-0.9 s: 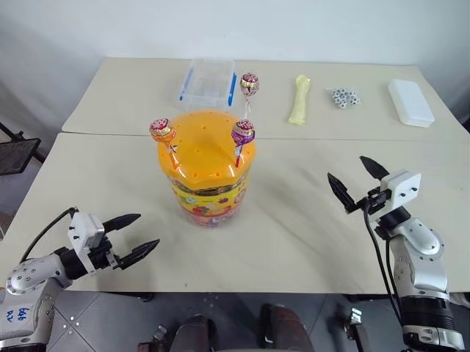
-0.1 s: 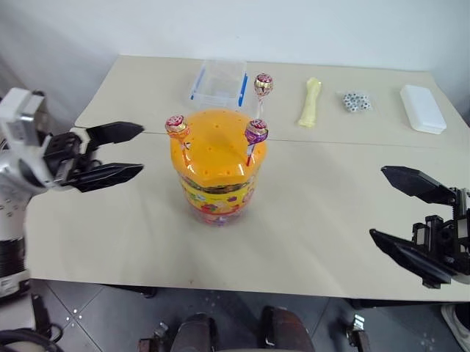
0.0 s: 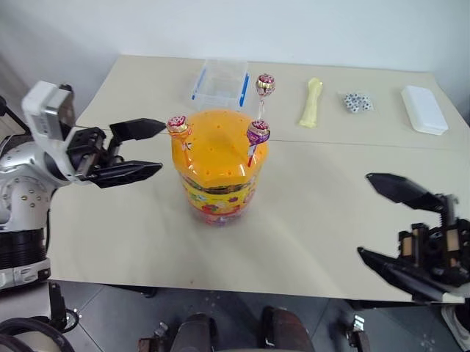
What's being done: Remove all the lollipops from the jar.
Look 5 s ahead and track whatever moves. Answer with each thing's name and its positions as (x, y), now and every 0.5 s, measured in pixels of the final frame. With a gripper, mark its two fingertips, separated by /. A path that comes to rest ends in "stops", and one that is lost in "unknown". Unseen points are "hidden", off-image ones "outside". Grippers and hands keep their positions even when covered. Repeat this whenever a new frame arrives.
orange lollipop: (180, 135) (148, 130) (116, 125) (87, 191) (103, 213) (121, 203) (117, 205) stops
purple lollipop: (257, 139) (253, 139) (248, 139) (258, 140) (250, 139) (246, 140) (241, 142) (278, 166) (325, 195) (325, 211) (319, 214)
pink and gold lollipop: (264, 92) (258, 92) (253, 92) (265, 92) (257, 92) (252, 92) (248, 92) (249, 92) (251, 93) (244, 93) (247, 93)
left gripper: (167, 125)/(163, 165) (144, 127)/(140, 153) (120, 128)/(118, 141) (93, 195)/(92, 199) (88, 202)/(101, 213) (102, 145)/(114, 173) (129, 131)/(133, 171) (137, 146)/(137, 189) (139, 167)/(138, 213) (120, 149)/(123, 192) (114, 145)/(119, 179)
right gripper: (366, 175)/(358, 249) (351, 182)/(346, 255) (336, 189)/(334, 262) (311, 213)/(320, 284) (301, 191)/(302, 249) (262, 138)/(252, 177) (232, 153)/(229, 167) (270, 173)/(266, 184) (325, 195)/(317, 207) (341, 144)/(331, 167) (256, 112)/(246, 131)

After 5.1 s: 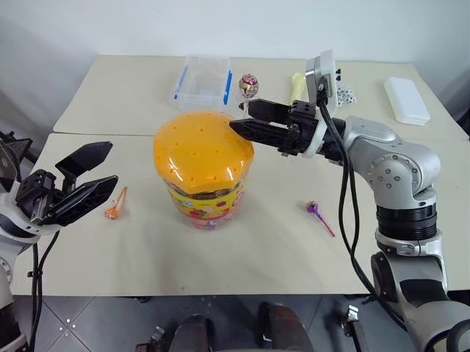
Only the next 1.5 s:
pink and gold lollipop: (248, 93) (275, 50) (377, 202) (378, 215)
left gripper: (112, 144)/(118, 177) (111, 132)/(117, 168) (156, 188)/(156, 236) (148, 185)/(153, 226)
right gripper: (239, 106)/(229, 123) (258, 68)/(256, 73) (377, 206)/(372, 210) (383, 192)/(366, 212)

